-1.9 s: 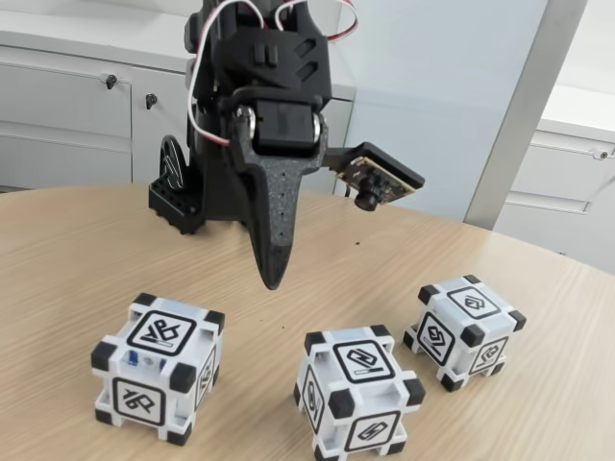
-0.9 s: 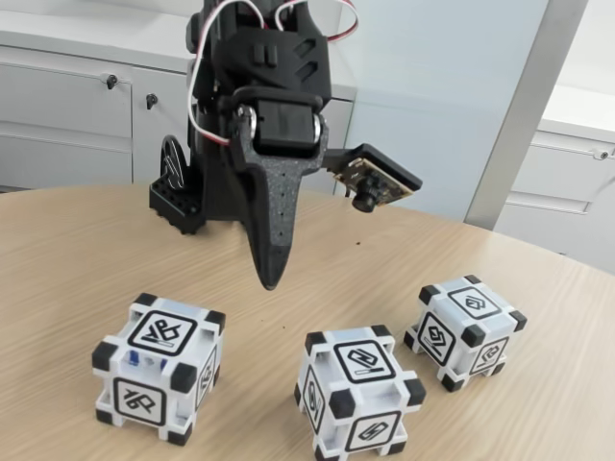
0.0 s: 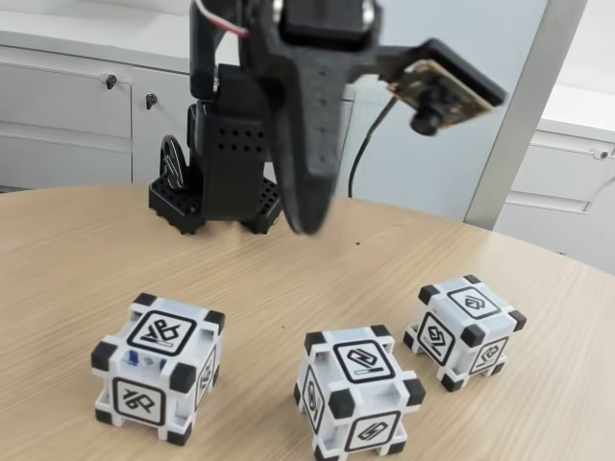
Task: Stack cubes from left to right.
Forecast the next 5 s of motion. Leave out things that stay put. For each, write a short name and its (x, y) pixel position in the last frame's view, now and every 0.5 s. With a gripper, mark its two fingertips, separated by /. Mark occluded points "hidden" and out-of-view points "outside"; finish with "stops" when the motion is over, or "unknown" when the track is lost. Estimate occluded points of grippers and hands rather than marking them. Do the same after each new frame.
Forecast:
white cube with heart-like symbols: (465, 331) (465, 331) (463, 333) (461, 334) (460, 334) (441, 322) (420, 294) (375, 200) (240, 176) (159, 213) (153, 247)
black robot gripper: (298, 230)/(309, 233) (391, 186)/(492, 211) (406, 223)/(509, 267) (422, 260)/(526, 323) (420, 281)/(524, 355) (413, 289)/(487, 352) (404, 274)/(458, 324) (361, 188)/(413, 216) (247, 168)/(266, 192) (177, 207)/(174, 237) (186, 216)/(196, 238)

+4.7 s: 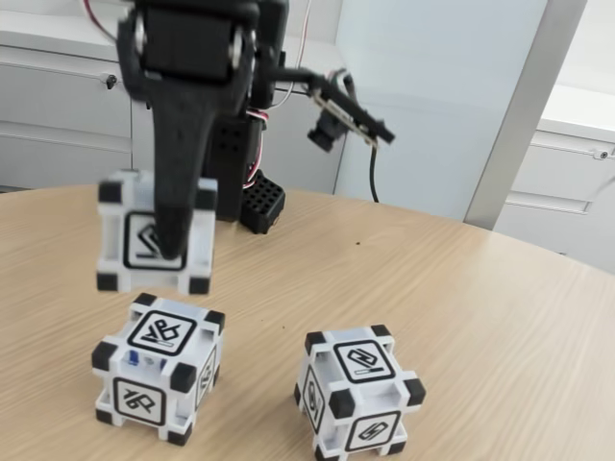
white cube with heart-like symbols: (157, 232) (151, 256) (145, 280) (140, 300) stops
white cube with paperclip symbols: (357, 394) (357, 394) (357, 394) (357, 394) (357, 394) (357, 394) (357, 394) (357, 394) (356, 395) (354, 359) (345, 225)
black robot gripper: (173, 227)/(170, 258) (195, 208)/(213, 224) (218, 190)/(257, 189) (243, 187)/(303, 181) (283, 241)/(365, 279) (319, 290)/(421, 363) (329, 318)/(441, 393) (318, 345)/(409, 438) (325, 377)/(385, 455) (331, 342)/(379, 403) (322, 210)/(361, 237)

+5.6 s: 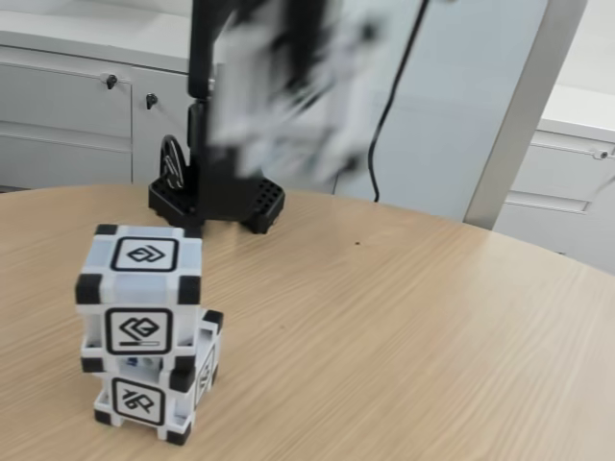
white cube with paperclip symbols: (293, 96) (173, 153) (141, 164) (143, 167) (150, 186) (158, 209) (161, 219) stops
black robot gripper: (271, 85)/(299, 88) (173, 146)/(165, 161) (147, 158)/(131, 174) (149, 162)/(133, 179) (153, 158)/(138, 179) (158, 151)/(143, 177) outside outside outside outside (335, 69)/(343, 74)

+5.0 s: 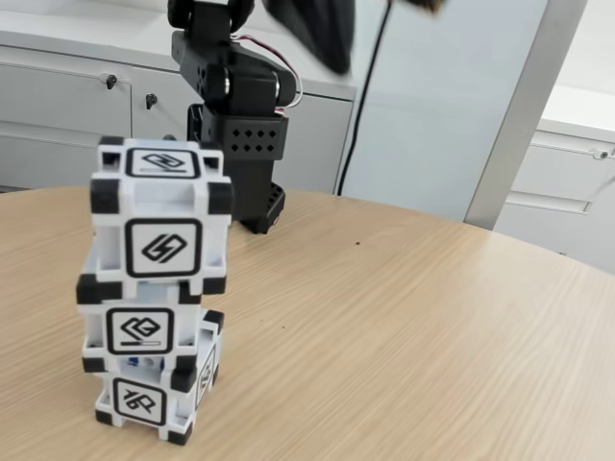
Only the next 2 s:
black robot gripper: (335, 69)/(343, 74) (326, 215)/(331, 221) (309, 284)/(312, 290) stops

